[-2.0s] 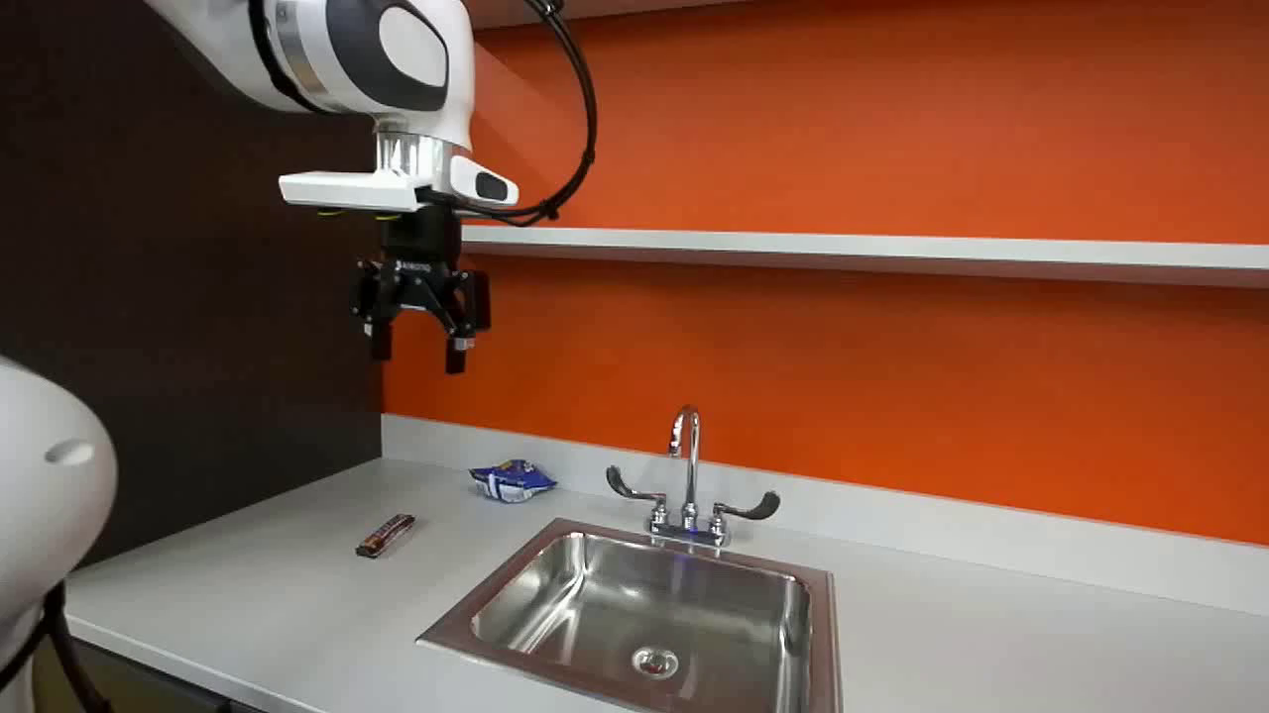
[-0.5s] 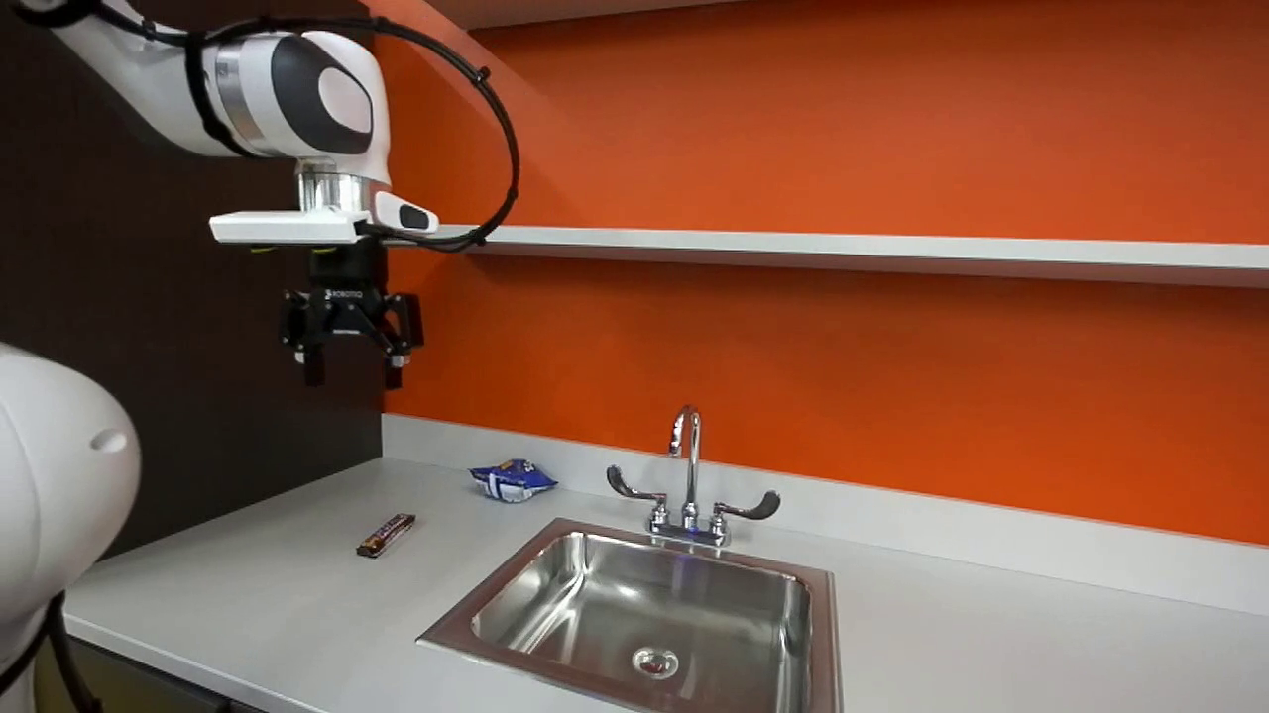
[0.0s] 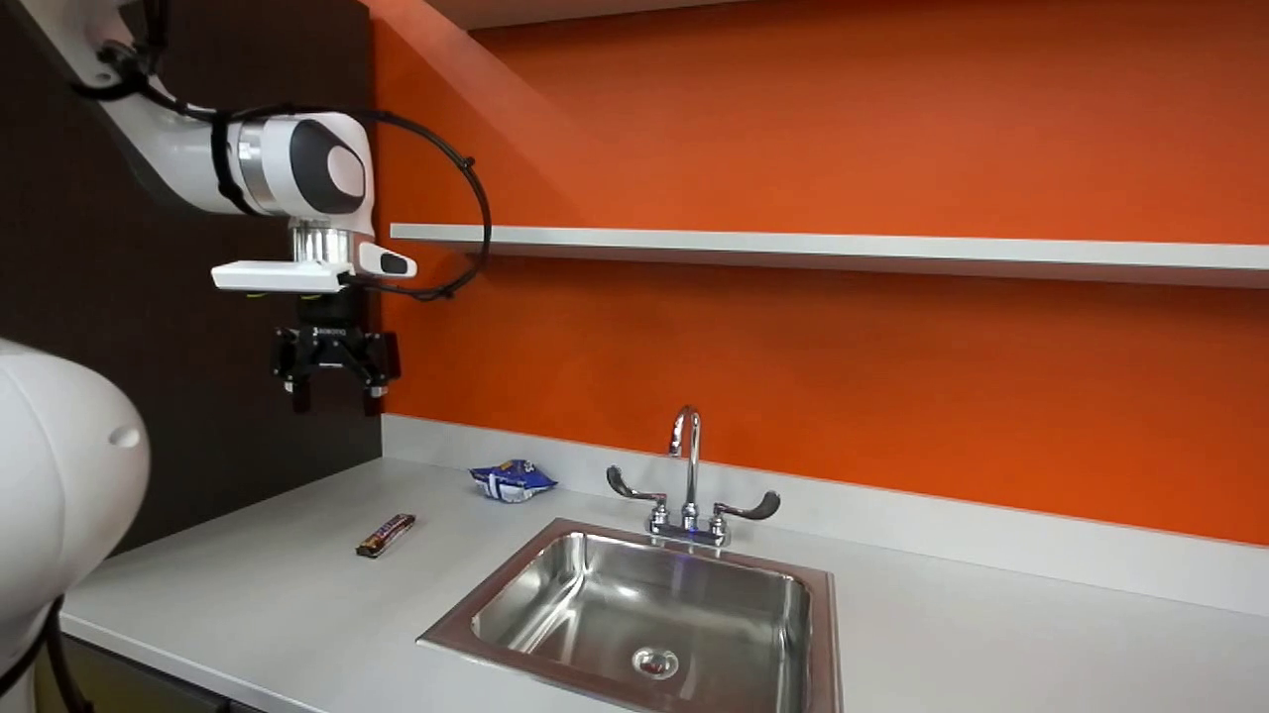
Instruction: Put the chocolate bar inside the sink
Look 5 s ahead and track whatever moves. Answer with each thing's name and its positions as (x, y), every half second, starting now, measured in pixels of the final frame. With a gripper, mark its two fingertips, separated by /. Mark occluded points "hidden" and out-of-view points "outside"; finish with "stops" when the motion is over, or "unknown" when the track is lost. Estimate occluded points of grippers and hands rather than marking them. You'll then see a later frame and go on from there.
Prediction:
gripper: (374, 414)/(307, 412) (374, 440)/(316, 434) (377, 467)/(321, 466) (396, 490)/(344, 487) (409, 503)/(359, 500) (410, 514)/(361, 510) (413, 525)/(365, 520) (416, 529)/(369, 523) (416, 533)/(374, 527) (403, 536)/(387, 534) (407, 530)/(397, 528)

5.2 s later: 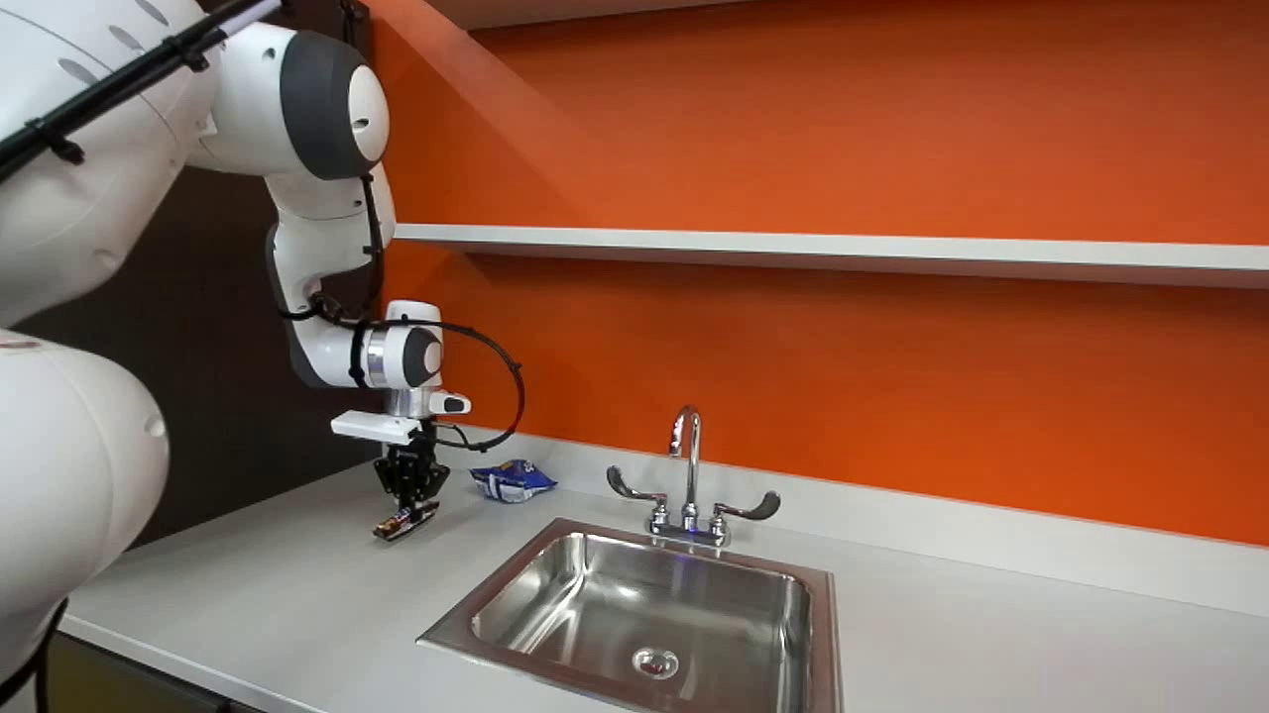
brown chocolate bar: (406, 521) (436, 506) (490, 516) (546, 541) (583, 568) (580, 605) (576, 634) (574, 651) (571, 660) stops
gripper: (417, 520)/(408, 519) (444, 500)/(435, 499) (499, 513)/(490, 511) (562, 543)/(553, 540) (591, 572)/(583, 568) (589, 608)/(581, 603) (585, 643)/(577, 637) (582, 657)/(574, 651) (578, 667)/(570, 661) (586, 668)/(565, 652) (600, 635)/(564, 608)

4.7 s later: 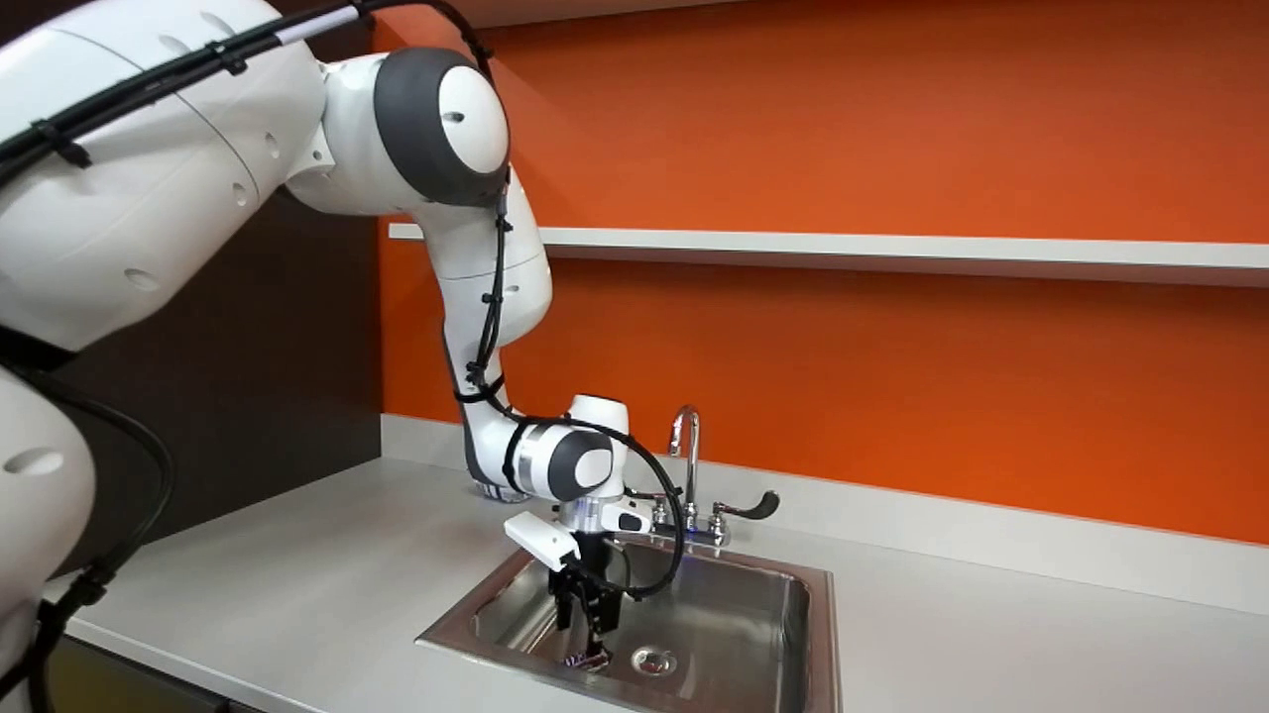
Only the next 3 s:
gripper: (594, 656)/(564, 633) (598, 624)/(561, 597) (579, 602)/(540, 578) (543, 575)/(498, 555) (499, 562)/(444, 549) (453, 556)/(391, 547) (445, 553)/(381, 545)

